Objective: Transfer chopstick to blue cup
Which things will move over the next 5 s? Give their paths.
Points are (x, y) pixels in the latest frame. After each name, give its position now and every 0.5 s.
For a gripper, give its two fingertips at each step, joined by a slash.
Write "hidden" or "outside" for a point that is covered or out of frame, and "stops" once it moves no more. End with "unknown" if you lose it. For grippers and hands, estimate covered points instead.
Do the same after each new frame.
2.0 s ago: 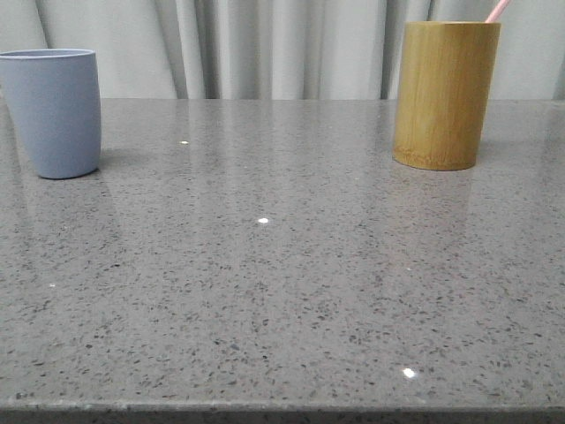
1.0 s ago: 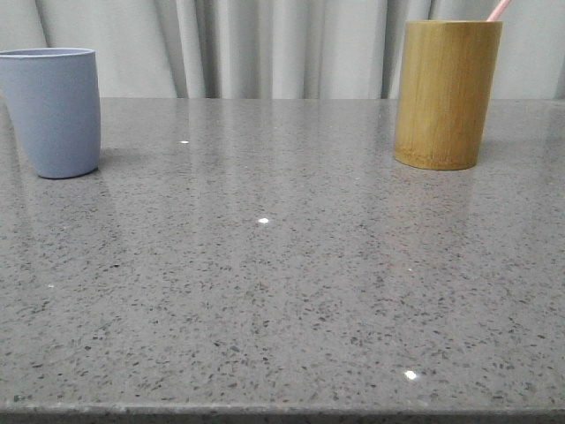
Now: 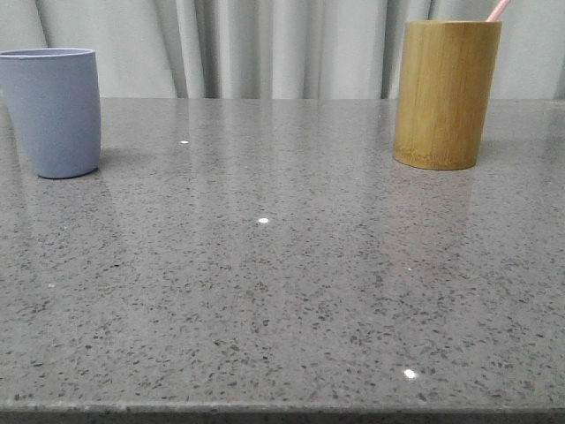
blue cup: (53, 113) (53, 113) (53, 113) (53, 113) (79, 83) (111, 46) (228, 57) (281, 99) (294, 117) stops
left gripper: outside outside outside (0, 4)/(31, 10) outside outside (212, 15)/(228, 11) (237, 52)/(254, 49) (239, 70)/(284, 69) outside outside

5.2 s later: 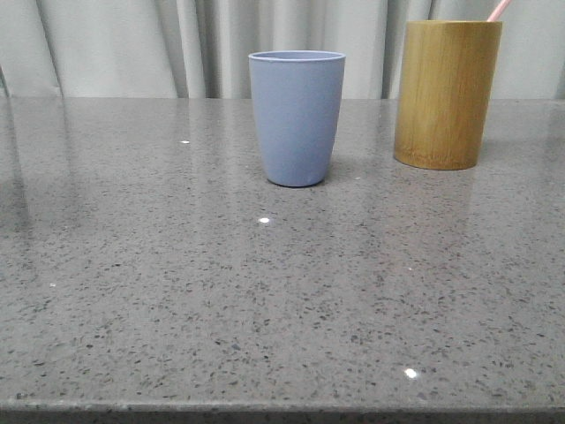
pink chopstick: (468, 56) (468, 56) (468, 56) (468, 56) (468, 56) (468, 56) (470, 55) (460, 25) hidden hidden (317, 23)

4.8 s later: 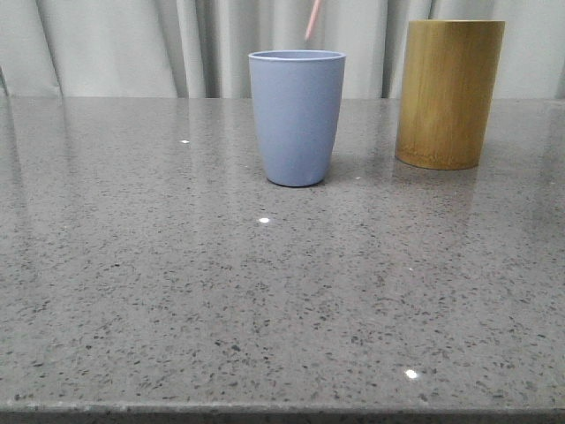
pink chopstick: (314, 14) (320, 33) (325, 52) (329, 68) stops

